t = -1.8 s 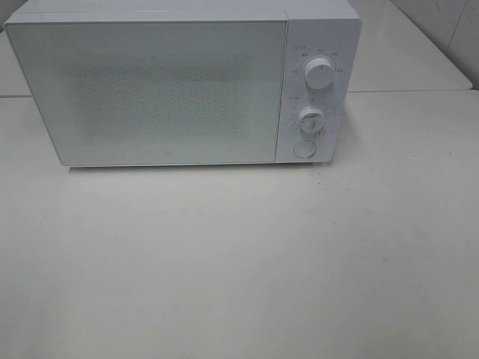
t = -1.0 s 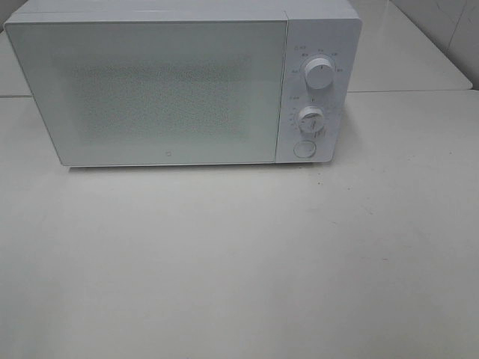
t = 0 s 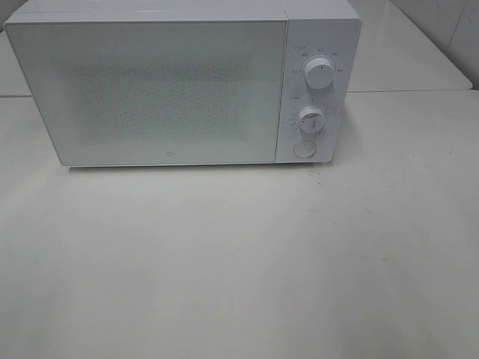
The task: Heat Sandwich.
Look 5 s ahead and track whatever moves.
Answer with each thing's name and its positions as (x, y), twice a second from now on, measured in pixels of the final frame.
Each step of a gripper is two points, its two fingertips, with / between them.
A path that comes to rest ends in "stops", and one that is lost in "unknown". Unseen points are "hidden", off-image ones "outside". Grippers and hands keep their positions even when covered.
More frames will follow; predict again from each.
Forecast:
black robot gripper: outside outside outside (460, 109)/(464, 109) (400, 130)/(405, 130) (351, 156)/(356, 156) (343, 162)/(347, 162) (344, 163)/(348, 165) (355, 167)/(357, 171) (354, 172)/(355, 176) (350, 177)/(350, 182)

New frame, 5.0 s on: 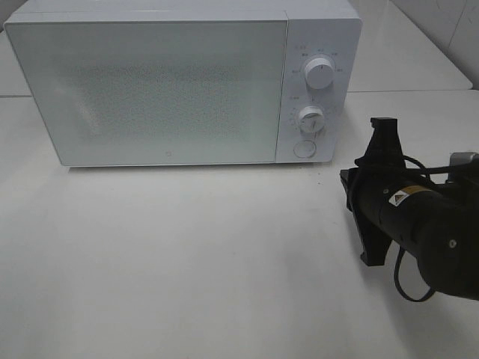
white microwave door: (157, 93) (157, 93) (157, 93) (157, 93) (157, 93) (151, 106) (142, 125) (99, 156) (79, 169) stops
black robot gripper: (350, 177)/(350, 182) (335, 167)/(335, 172) (321, 158)/(321, 162) (307, 149)/(307, 152) (305, 148)/(305, 152) (304, 148)/(304, 151) (303, 147)/(303, 151) (302, 147)/(302, 150) (302, 147)/(302, 150) (303, 151)/(303, 155) (301, 165)/(302, 168)

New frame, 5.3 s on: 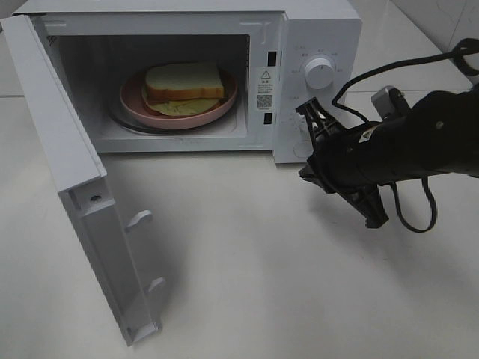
black robot gripper: (299, 172)/(302, 176) (308, 200)/(312, 205) (320, 232)/(324, 239) (324, 230)/(324, 241) (325, 217)/(326, 250) (328, 196)/(328, 252) (327, 154)/(328, 210) (289, 122)/(291, 174) (250, 109)/(253, 158) (223, 104)/(226, 149) (210, 103)/(212, 146)

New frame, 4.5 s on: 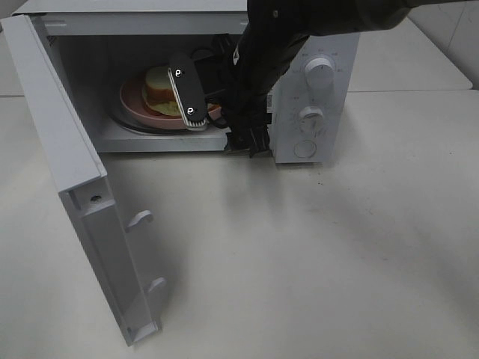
pink plate with sandwich: (179, 96) (179, 96) (179, 96) (181, 95) (185, 94) (184, 102) (182, 113) (181, 117) (198, 129) (214, 141) (248, 159)
black robot gripper: (222, 104)/(225, 149) (209, 103)/(211, 146) (199, 103)/(200, 144) (198, 111)/(199, 136) (199, 118)/(200, 125) (203, 124)/(204, 131) (209, 131)/(211, 138) (215, 133)/(218, 140) (237, 145)/(240, 152) (259, 158)/(263, 164) (302, 178)/(306, 185)

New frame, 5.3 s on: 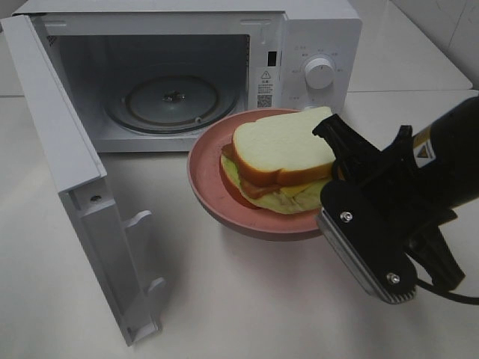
pink plate with sandwich: (275, 174) (323, 194) (384, 189) (447, 176) (478, 175) (478, 172) hidden hidden hidden (478, 217) (478, 219)
black robot gripper: (335, 196)/(340, 203) (394, 222)/(399, 230) (442, 226)/(445, 235) (478, 214)/(478, 222) (478, 209)/(478, 218) (478, 195)/(478, 204) (478, 200)/(478, 209) (478, 205)/(478, 213) (478, 211)/(477, 219) (474, 218)/(471, 227) (467, 222)/(464, 230)

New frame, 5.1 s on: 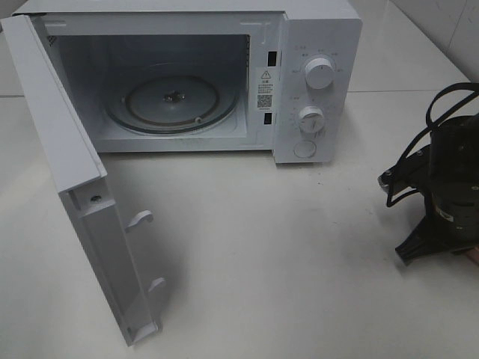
black robot gripper: (466, 222)/(463, 230) (463, 216)/(458, 236) (461, 210)/(452, 236) (459, 204)/(444, 232) outside outside outside outside outside outside outside

